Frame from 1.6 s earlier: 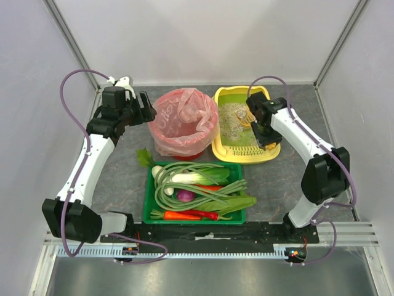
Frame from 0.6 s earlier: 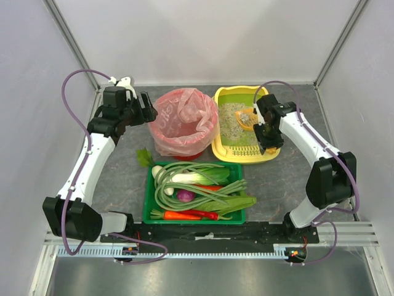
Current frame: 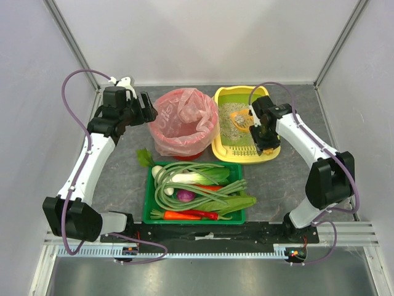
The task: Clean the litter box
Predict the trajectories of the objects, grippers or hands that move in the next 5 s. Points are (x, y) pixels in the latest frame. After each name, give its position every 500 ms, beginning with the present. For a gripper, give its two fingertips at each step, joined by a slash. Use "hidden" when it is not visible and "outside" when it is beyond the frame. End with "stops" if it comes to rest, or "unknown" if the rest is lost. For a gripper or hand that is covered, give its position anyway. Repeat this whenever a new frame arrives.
orange litter scoop: (249, 128) (251, 127) (252, 125) (249, 126) (245, 105) (218, 94) (209, 101) (201, 110) (195, 115) (192, 113) (190, 113)
robot's right gripper: (260, 154)/(268, 152) (262, 153)/(270, 151) (261, 152)/(270, 150) (261, 152)/(270, 149) (260, 131)/(269, 128) (241, 115)/(249, 109) (226, 115)/(231, 107) (226, 113)/(228, 105) (224, 115)/(225, 107) (225, 109)/(224, 102) (220, 108)/(218, 101)

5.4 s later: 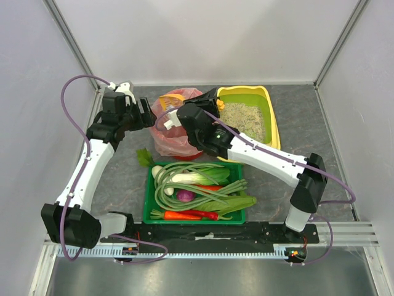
orange litter scoop: (185, 103) (191, 105) (204, 93) (233, 84) (248, 103) (251, 123) (252, 131) (250, 125) (252, 120) (252, 121) (251, 123)
robot's left gripper: (139, 121)/(156, 118) (138, 122)/(156, 118) (138, 122)/(156, 118) (139, 121)/(156, 118) (139, 122)/(156, 118) (140, 125)/(157, 121) (146, 112)/(163, 114) (207, 96)/(218, 110) (232, 111)/(237, 130) (239, 113)/(242, 133) (241, 122)/(242, 127)
robot's right gripper: (216, 97)/(214, 88) (222, 100)/(219, 92) (233, 93)/(233, 83) (267, 95)/(276, 89) (266, 132)/(274, 128) (256, 148)/(264, 146) (260, 157)/(268, 156) (257, 149)/(266, 148) (257, 146)/(265, 145) (254, 150)/(262, 149) (250, 150)/(257, 149)

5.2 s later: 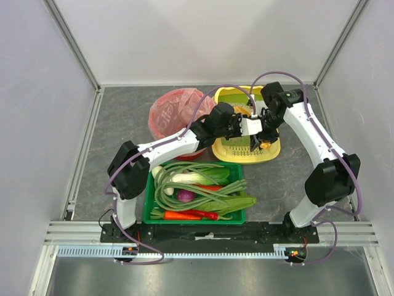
orange litter scoop: (251, 123) (251, 124) (250, 125) (250, 126) (249, 128) (249, 129) (254, 123) (258, 116) (261, 122) (260, 129) (250, 132)
robot's left gripper: (241, 123)/(242, 128) (247, 126)/(248, 132) (248, 128)/(249, 133) (245, 130)/(247, 135) (242, 134)/(243, 139) (242, 134)/(243, 139) (241, 131)/(244, 141) (242, 116)/(251, 134) (240, 110)/(250, 126) (199, 86)/(215, 94) (162, 93)/(180, 95)
robot's right gripper: (251, 150)/(258, 148) (258, 147)/(269, 145) (263, 143)/(277, 140) (266, 133)/(283, 126) (261, 129)/(274, 123) (257, 137)/(266, 132) (257, 133)/(266, 129) (265, 123)/(276, 119) (267, 126)/(277, 123) (266, 131)/(276, 128) (251, 135)/(261, 131)

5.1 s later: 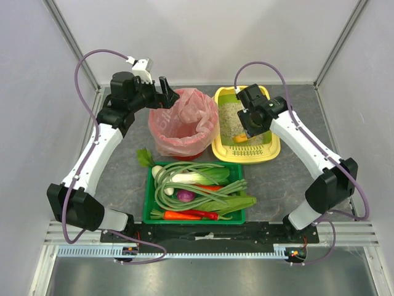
orange litter scoop: (249, 133) (244, 135) (243, 137) (243, 131) (243, 128) (240, 128) (235, 126) (233, 124) (237, 123) (244, 124) (248, 121)
robot's left gripper: (160, 94)/(179, 96) (155, 97)/(173, 98) (156, 101)/(173, 101) (156, 102)/(174, 101) (156, 102)/(174, 101) (157, 105)/(174, 104) stops
robot's right gripper: (251, 135)/(260, 131) (252, 145)/(262, 141) (253, 149)/(262, 146) (250, 142)/(259, 139) (249, 136)/(259, 133) (248, 136)/(257, 133) (244, 137)/(253, 134) (242, 135)/(251, 131) (246, 130)/(255, 127) (252, 136)/(261, 133) (255, 128)/(265, 126)

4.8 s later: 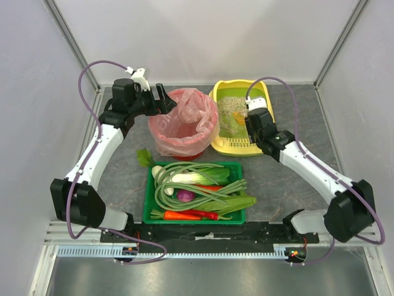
orange litter scoop: (246, 124) (249, 117) (245, 116) (247, 113) (250, 111) (247, 111) (247, 110) (247, 109) (249, 107) (250, 95) (222, 95)
robot's right gripper: (255, 133)/(265, 130) (256, 128)/(267, 125) (253, 126)/(264, 123) (254, 125)/(265, 122) (255, 123)/(266, 121) (255, 123)/(266, 120) (254, 120)/(265, 117) (251, 119)/(262, 115) (256, 117)/(266, 114) (257, 109)/(268, 107) (231, 104)/(242, 97)

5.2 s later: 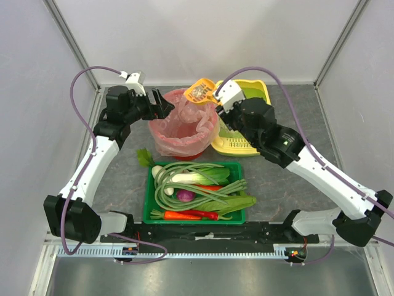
orange litter scoop: (209, 97) (198, 111) (196, 115) (192, 120) (194, 115) (206, 106) (219, 113) (232, 120) (243, 124) stops
robot's left gripper: (156, 106)/(173, 106) (154, 105)/(171, 105) (152, 108)/(169, 108) (150, 109)/(168, 109) (149, 110)/(167, 110) (147, 109)/(165, 109) (147, 109)/(165, 109) (146, 110)/(165, 109) (142, 110)/(162, 110) stops
robot's right gripper: (224, 110)/(233, 102) (209, 125)/(215, 115) (210, 124)/(214, 114) (203, 128)/(204, 117) (203, 125)/(204, 115) (219, 116)/(226, 106) (248, 101)/(259, 96) (256, 114)/(267, 110) (249, 125)/(258, 121) (256, 125)/(265, 122) (253, 130)/(262, 127)

